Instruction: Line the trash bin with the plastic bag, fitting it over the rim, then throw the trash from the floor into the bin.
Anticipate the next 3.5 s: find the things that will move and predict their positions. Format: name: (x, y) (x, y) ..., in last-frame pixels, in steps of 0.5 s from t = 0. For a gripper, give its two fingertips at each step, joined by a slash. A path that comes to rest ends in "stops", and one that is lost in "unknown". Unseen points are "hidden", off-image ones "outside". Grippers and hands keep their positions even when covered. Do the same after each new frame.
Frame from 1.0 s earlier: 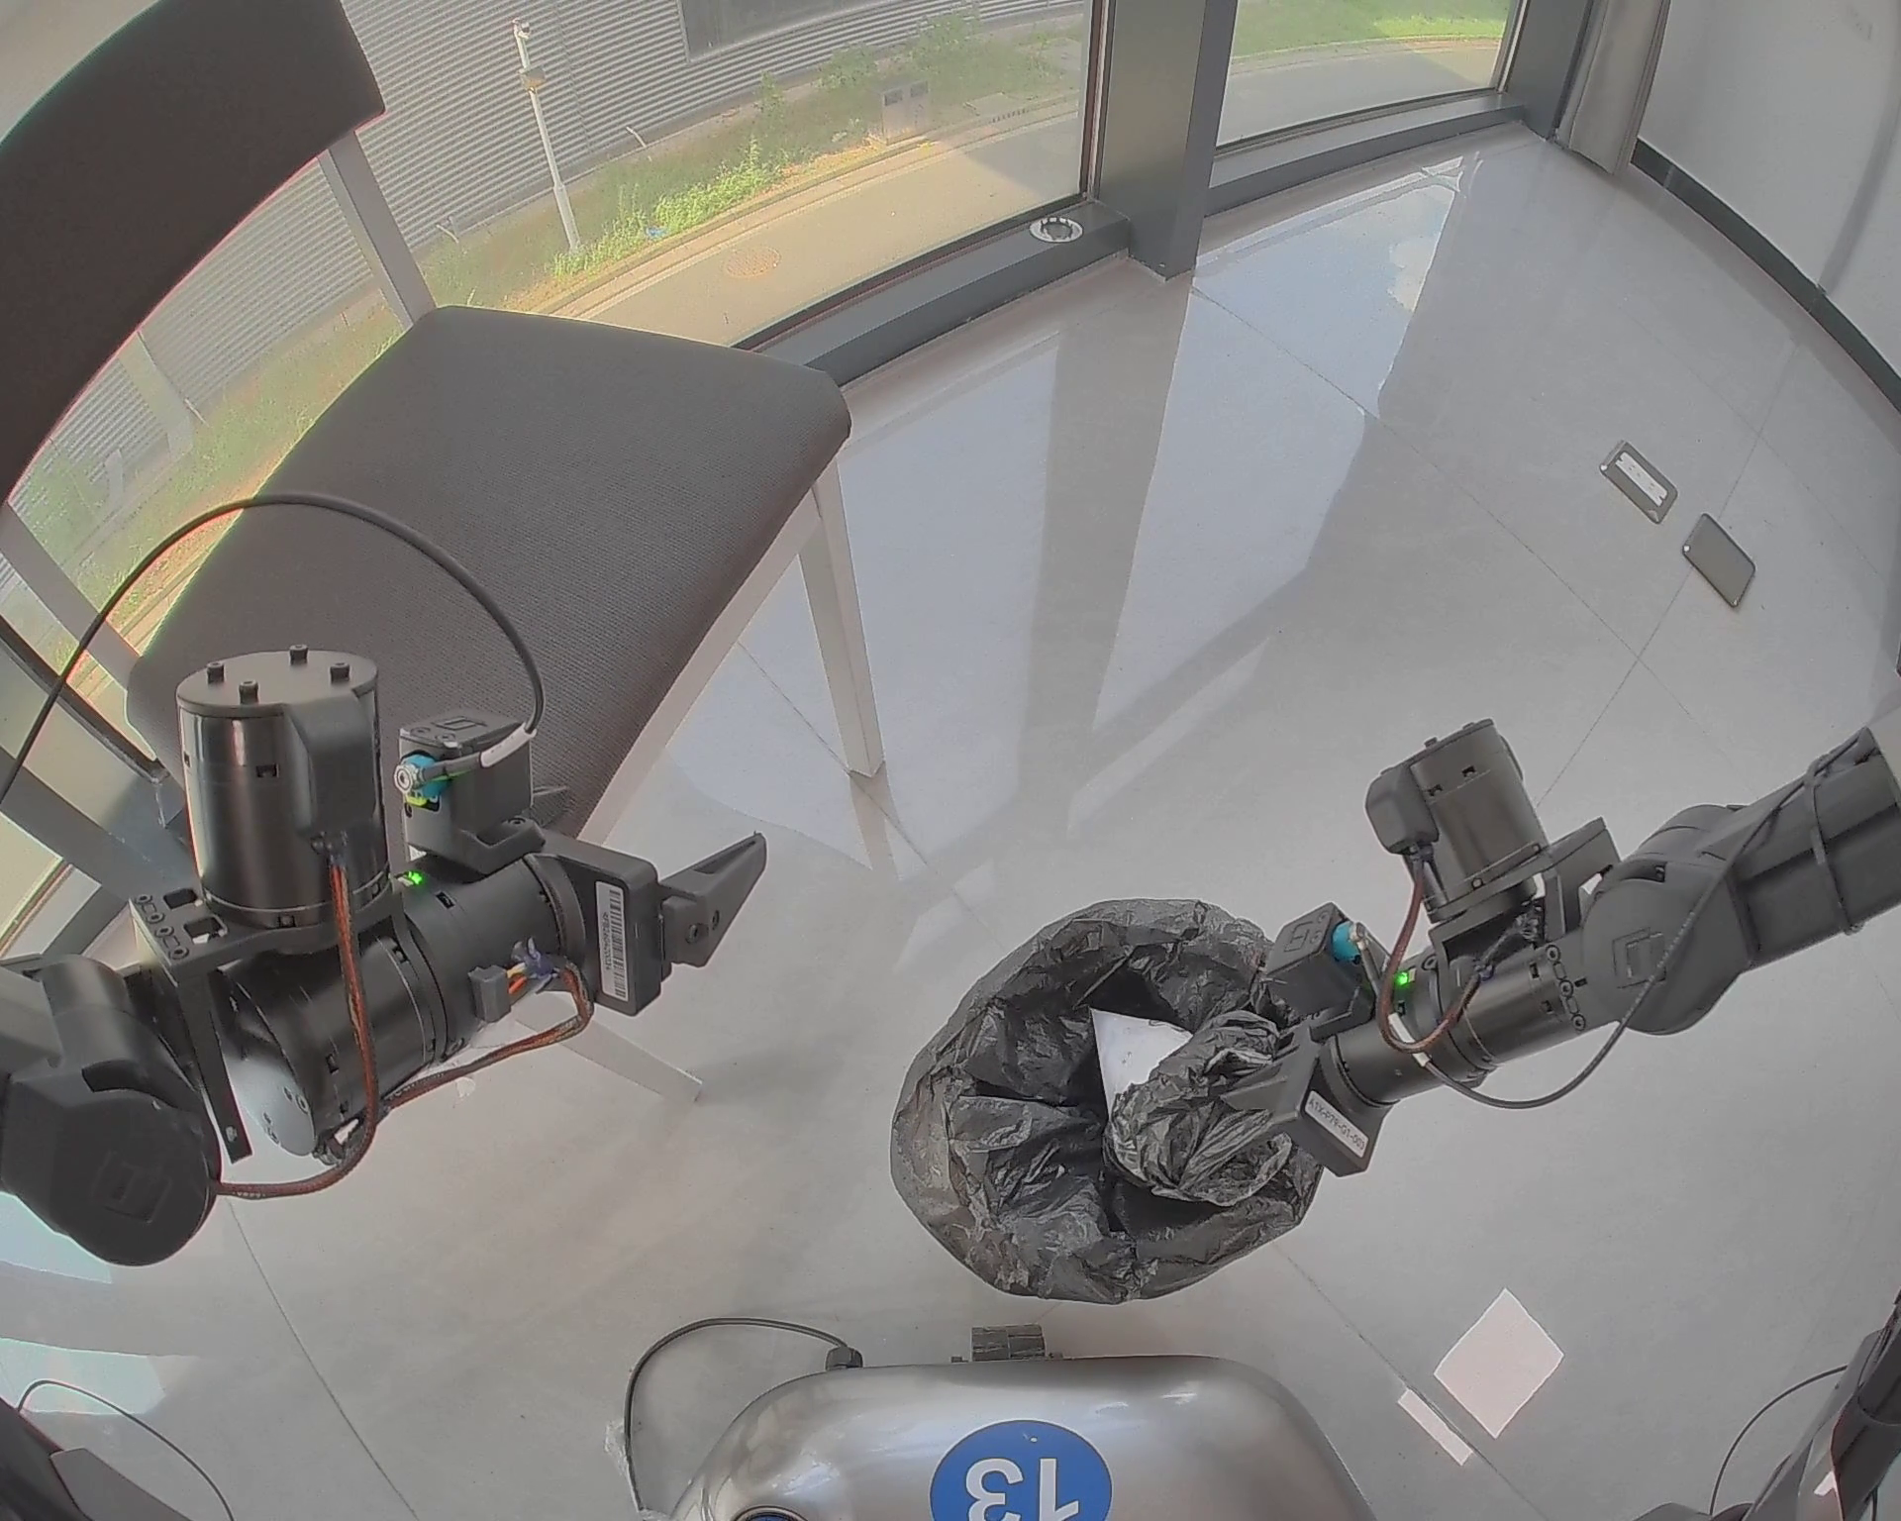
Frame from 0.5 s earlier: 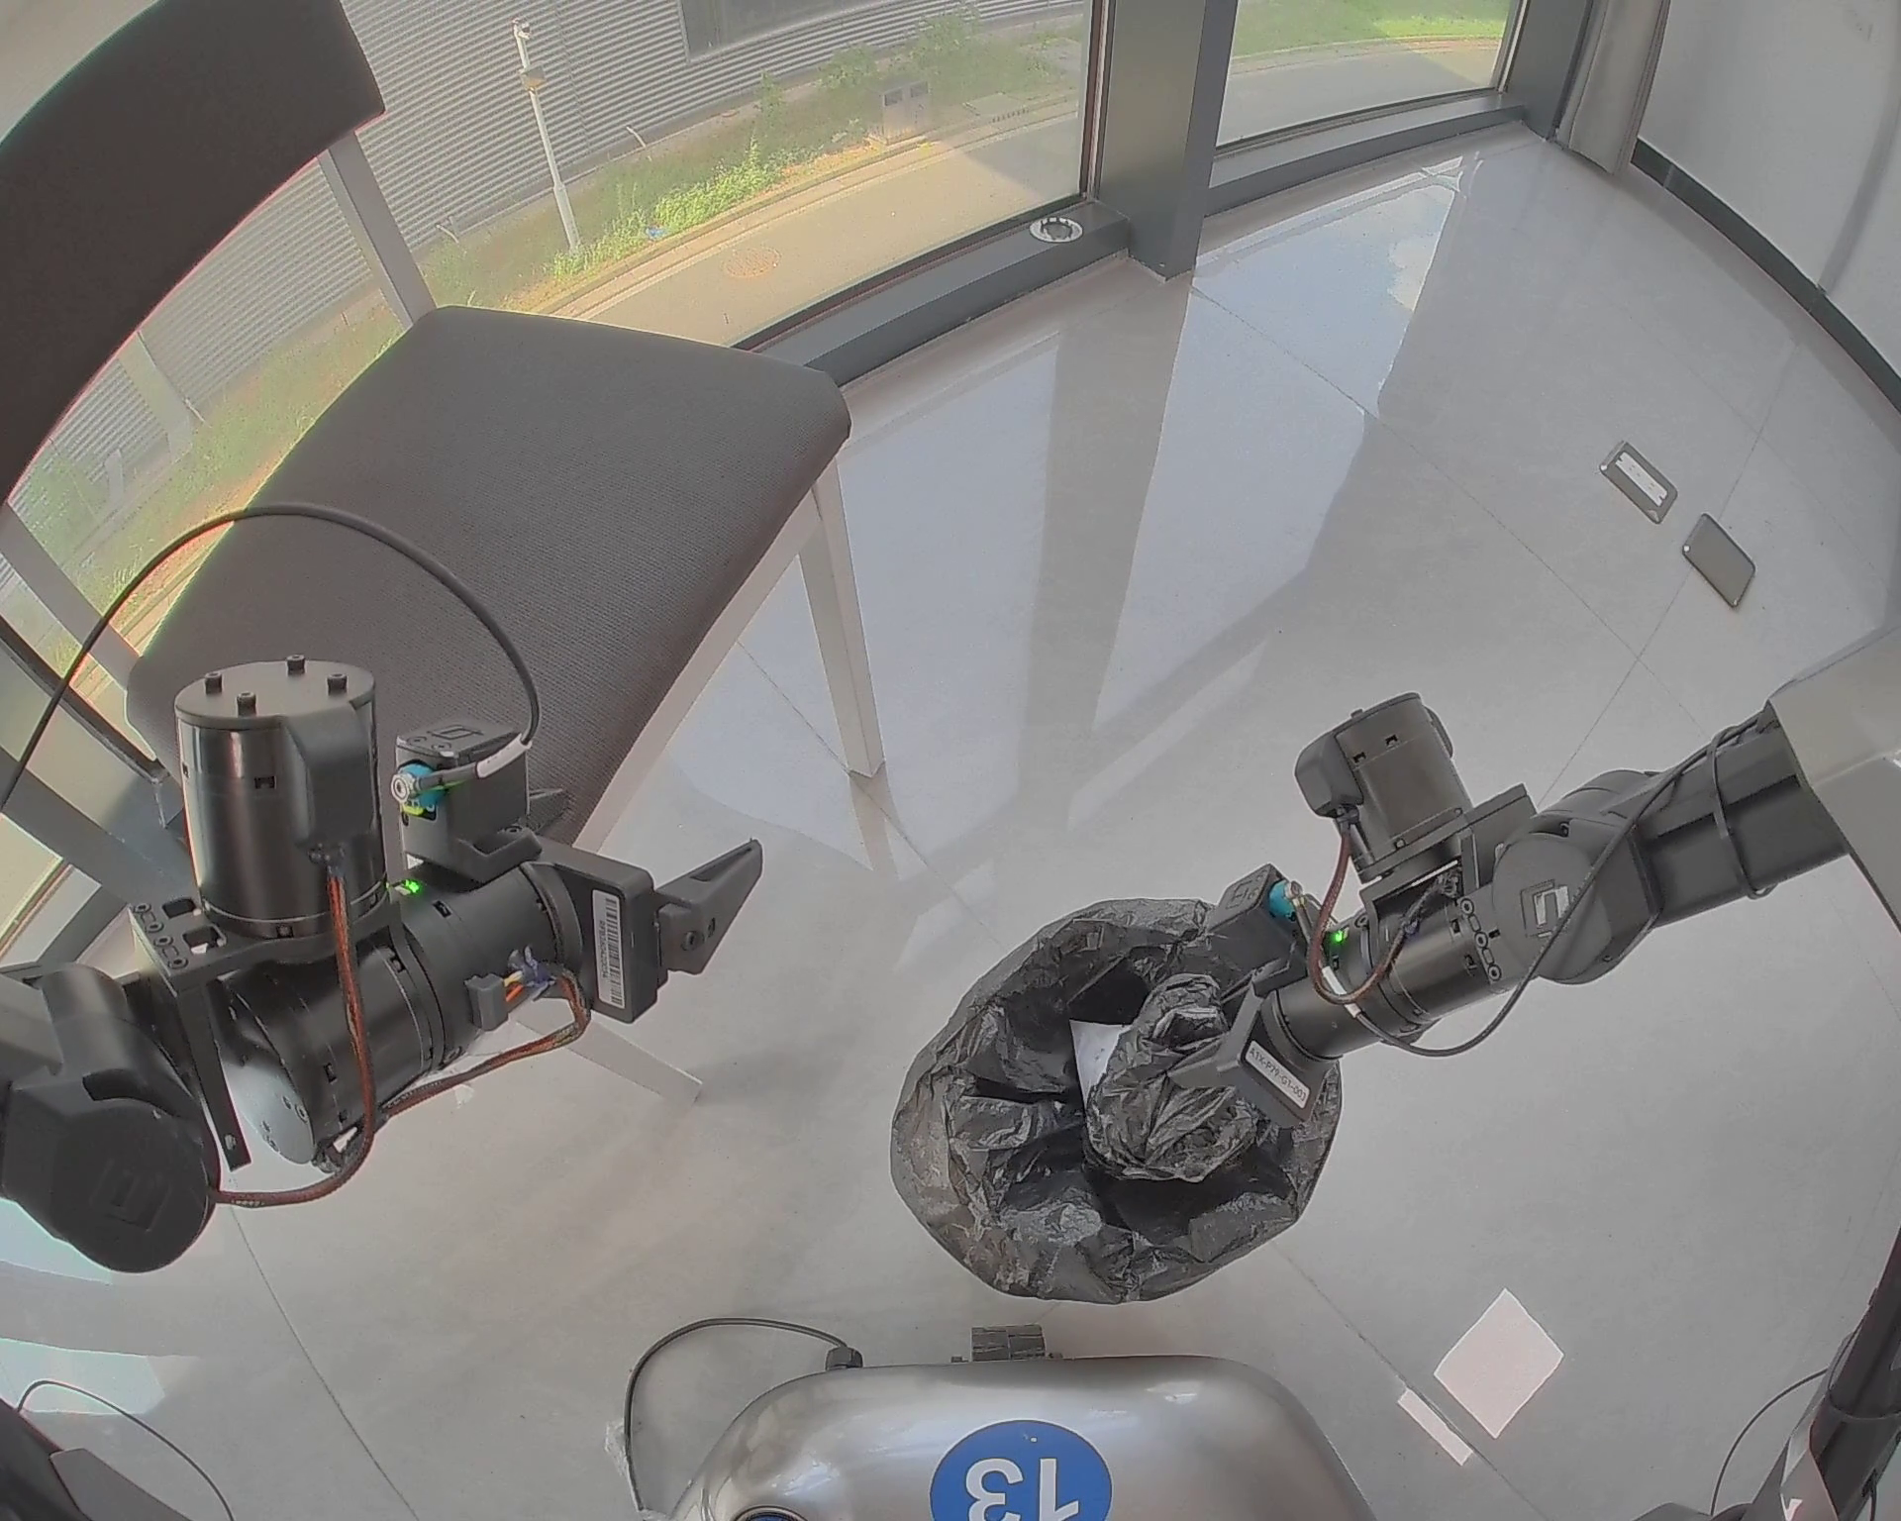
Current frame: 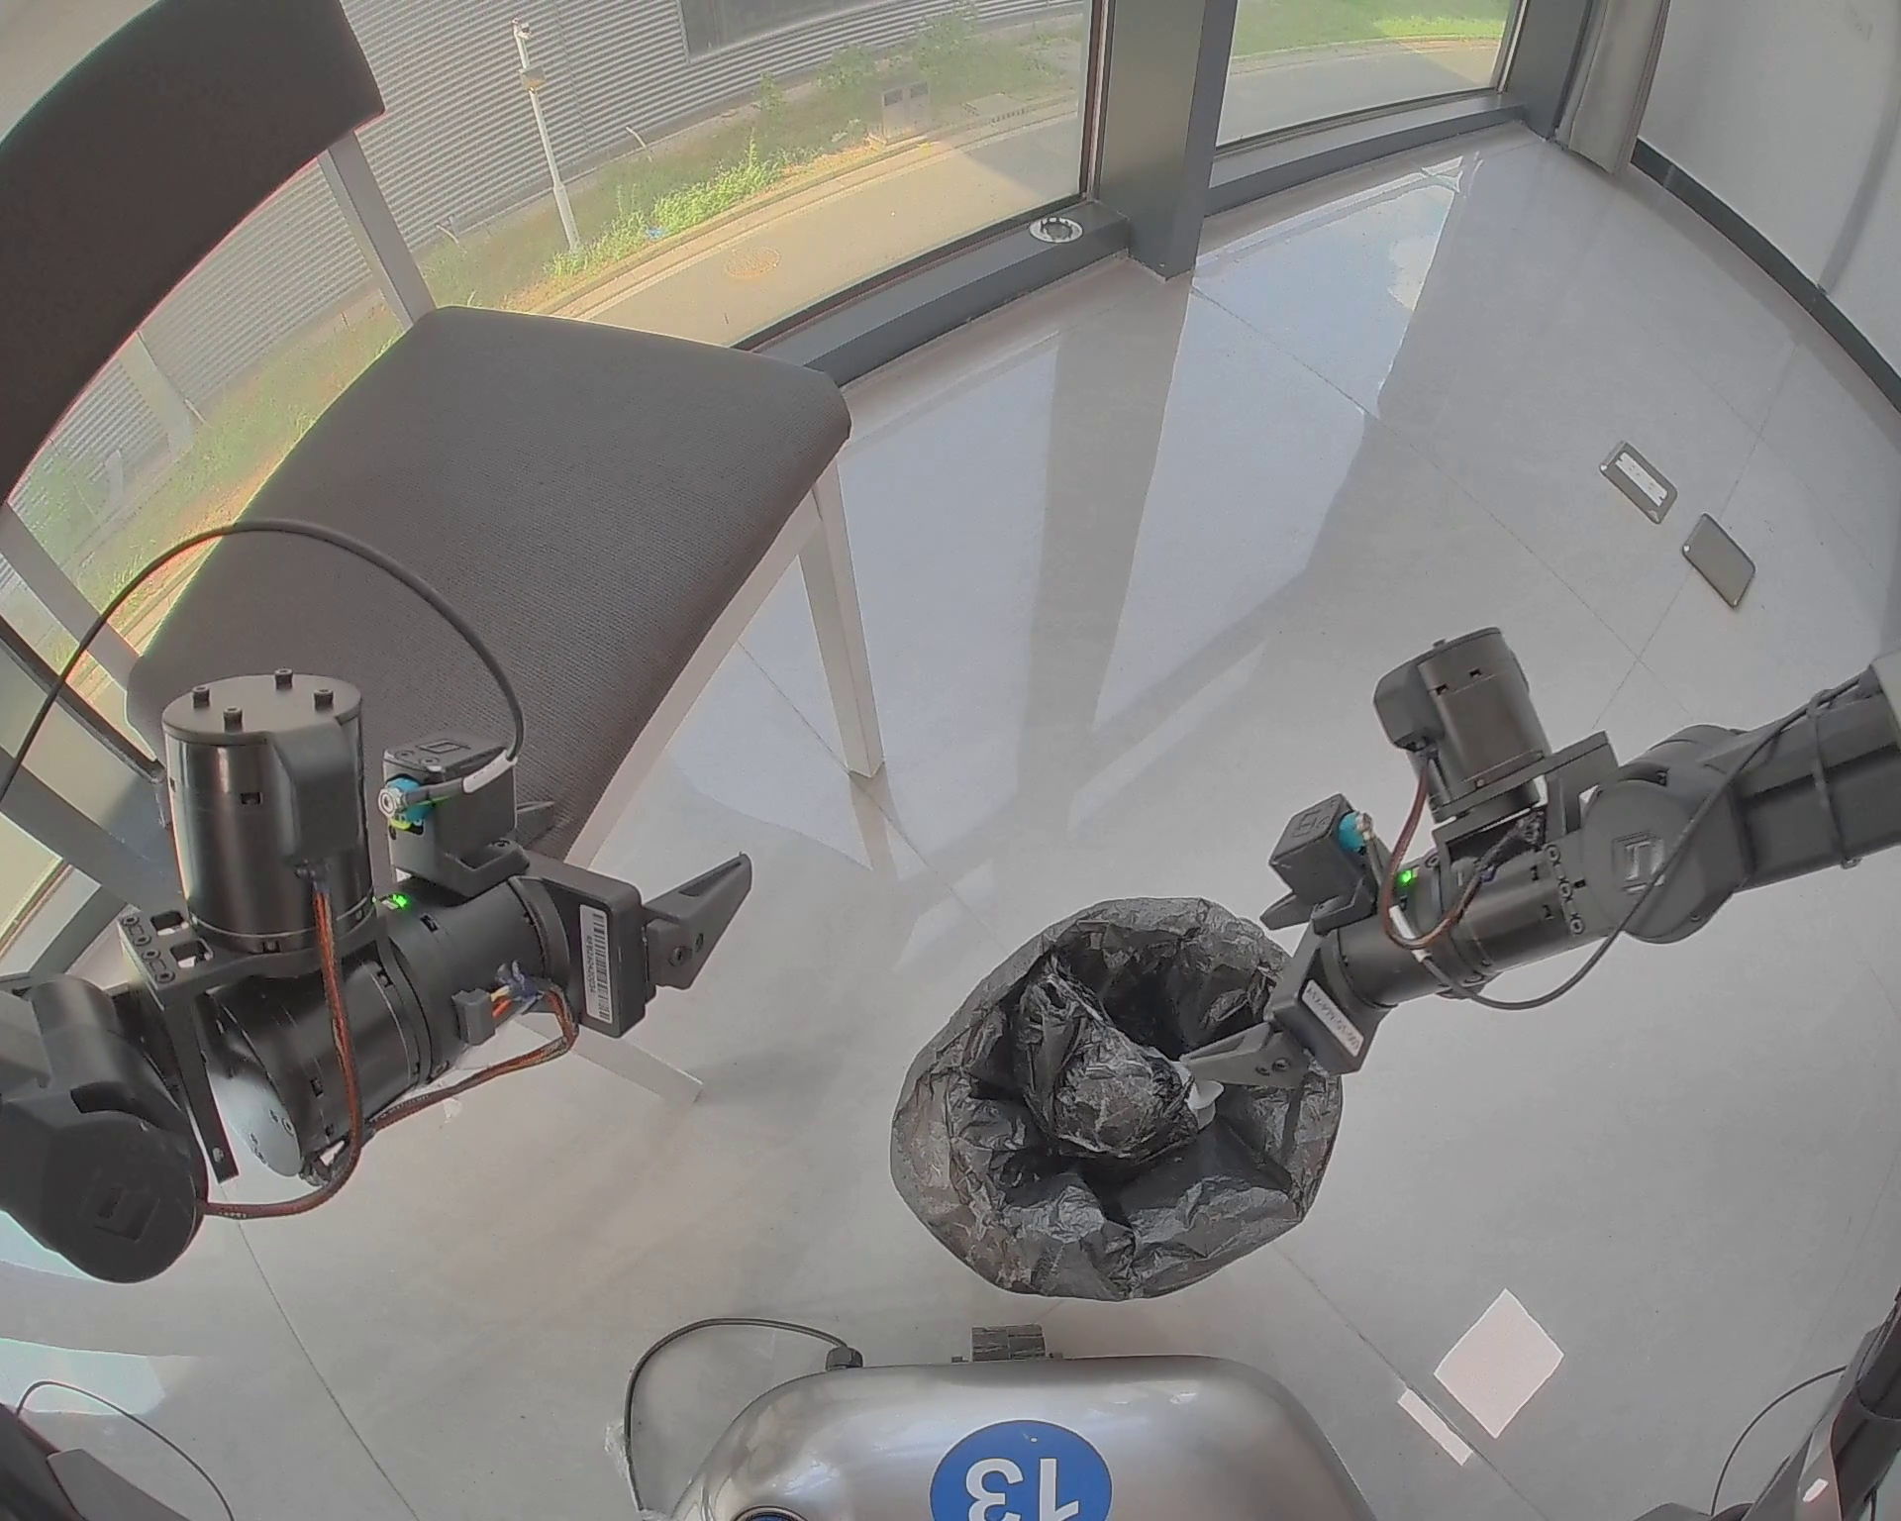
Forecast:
robot's left gripper: (552, 830)/(736, 887) (375, 760)/(547, 796) (106, 841)/(261, 878) outside/(5, 1283) outside/(2, 1423) outside/(60, 1265) (81, 1279)/(216, 1340) (88, 1274)/(226, 1343)
robot's right gripper: (1190, 1060)/(1267, 927) (1444, 921)/(1556, 796) (1864, 1024)/outside (1893, 1250)/outside (1794, 1280)/(1886, 1199) stops

